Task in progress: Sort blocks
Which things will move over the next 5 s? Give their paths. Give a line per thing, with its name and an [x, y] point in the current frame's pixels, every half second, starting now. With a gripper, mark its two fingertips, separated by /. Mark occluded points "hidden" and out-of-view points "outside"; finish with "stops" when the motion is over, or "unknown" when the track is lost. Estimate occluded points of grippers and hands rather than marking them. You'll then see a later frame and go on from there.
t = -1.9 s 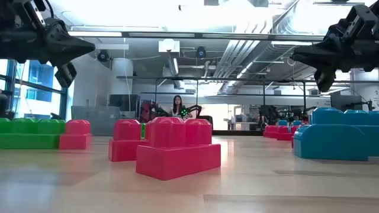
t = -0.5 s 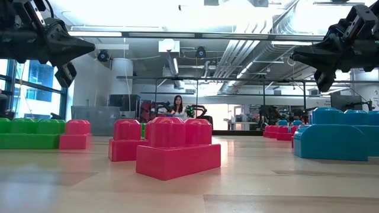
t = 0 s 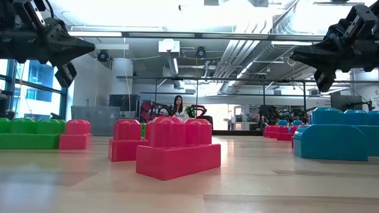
long green block: [26, 134] [26, 134] [26, 134] [26, 134] [26, 134] [26, 134] [26, 134] [26, 134] [29, 134] [31, 126] [41, 95]
pink block: [76, 134] [76, 134] [76, 134] [76, 134] [76, 134] [76, 134] [76, 134] [76, 134] [81, 134] [84, 134] [86, 134]
robot's left gripper: [95, 48]/[95, 48] [95, 48]/[95, 48] [98, 15]/[98, 15] outside outside outside [40, 73]/[30, 63] [17, 101]/outside outside outside outside
robot's right gripper: [293, 59]/[293, 59] [293, 59]/[293, 59] [293, 59]/[293, 59] [293, 59]/[293, 59] [290, 52]/[290, 52] [283, 16]/[283, 16] [245, 16]/[246, 32] [246, 22]/[248, 40] stops

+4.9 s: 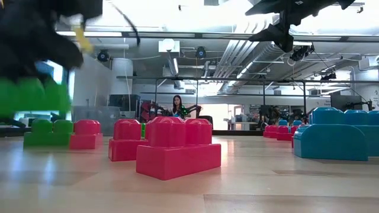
long green block: [31, 97] [82, 86] [122, 85] [119, 120] [117, 127] [117, 127] [116, 127] [115, 126] [113, 126] stops
clear plastic bin: [101, 121] [101, 121] [101, 121] [101, 121] [101, 121] [101, 121] [99, 119] [97, 116] [94, 115] [89, 118] [83, 121]
robot's left gripper: outside [110, 44]/[109, 39] [110, 96]/[114, 96] [104, 109]/[113, 109] [153, 81]/[162, 77] [152, 116]/[162, 116] [139, 129]/[151, 130] [144, 134]/[156, 135] [150, 137]/[158, 138] [151, 134]/[158, 134] [108, 83]/[114, 85]
robot's right gripper: [246, 23]/[248, 41] [246, 23]/[248, 41] [245, 22]/[248, 40] [244, 22]/[248, 40] outside/[240, 18] outside/[240, 18] outside/[240, 19] outside/[241, 20] stops

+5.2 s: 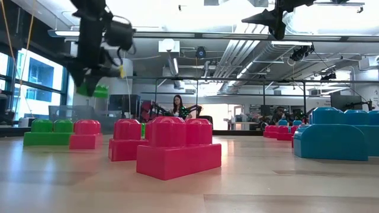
long green block: hidden hidden hidden hidden hidden hidden hidden hidden [366, 108] [291, 40] [229, 0]
robot's left gripper: [81, 95]/[87, 97] [78, 102]/[87, 105] [124, 96]/[135, 94] [178, 93]/[186, 90] [163, 71]/[170, 62] [176, 18]/[179, 1] [173, 3]/outside outside outside outside outside
robot's right gripper: [239, 1]/[241, 21] [239, 3]/[241, 22] [239, 3]/[241, 22] outside/[243, 3] [343, 66]/[361, 79] [372, 118]/outside outside outside [359, 113]/[361, 113] [269, 23]/[270, 24] outside

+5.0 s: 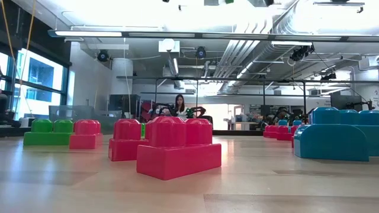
long green block: [229, 0] hidden hidden hidden hidden hidden hidden hidden [113, 51] [97, 94] [99, 122]
robot's left gripper: outside outside outside outside outside outside outside outside [100, 73]/[105, 73] [90, 104]/[97, 105] [90, 106]/[100, 106]

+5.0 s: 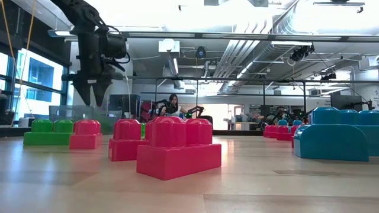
green two-stud block: [50, 133] [50, 133] [50, 133] [50, 133] [50, 133] [49, 134] [79, 21] [98, 68] [106, 88] [103, 89] [107, 121]
robot's left gripper: [90, 106]/[100, 106] [117, 67]/[122, 60] [68, 87]/[58, 80] [58, 116]/[46, 112] [53, 134]/[40, 135] [52, 146]/[42, 148] [92, 33]/[85, 18] [106, 77]/[110, 79] [100, 99]/[105, 101] [99, 93]/[106, 94] [125, 91]/[136, 87]

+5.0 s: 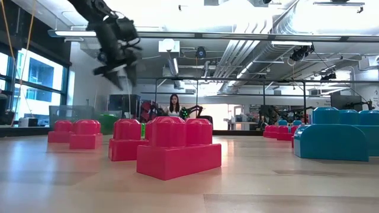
small green block: [144, 131] [144, 131] [144, 131] [144, 131] hidden [160, 79] [105, 89] [90, 114] [88, 116] stops
robot's left gripper: [125, 91]/[136, 87] [140, 113]/[153, 113] [139, 128]/[153, 129] [139, 136]/[154, 137] [152, 136]/[157, 136] [157, 84]/[163, 83] [101, 94]/[107, 96] [87, 100]/[97, 103] [141, 93]/[153, 88] [170, 112]/[183, 110] [168, 137]/[182, 138]

